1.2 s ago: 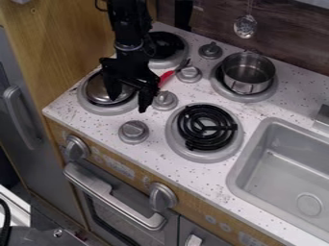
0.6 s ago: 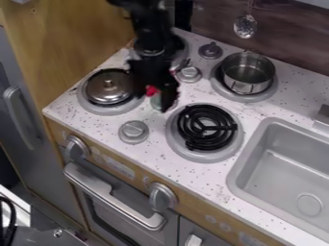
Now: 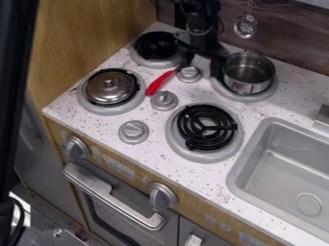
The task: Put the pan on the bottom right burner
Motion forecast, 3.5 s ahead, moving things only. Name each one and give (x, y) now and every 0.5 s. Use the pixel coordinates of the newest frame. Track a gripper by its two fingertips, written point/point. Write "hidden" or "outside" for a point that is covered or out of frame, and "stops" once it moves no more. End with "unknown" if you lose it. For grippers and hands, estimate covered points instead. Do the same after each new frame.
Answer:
small steel pan: (249, 72) (251, 71) (251, 71) (250, 72) (238, 82) (223, 95) (207, 104) (200, 115)
black robot gripper: (188, 65)/(215, 77) (202, 59)/(227, 70) (210, 61)/(233, 71) (218, 70)/(229, 74) (211, 76)/(217, 78) (199, 83)/(203, 85) (178, 97)/(182, 99) (170, 110)/(174, 112)

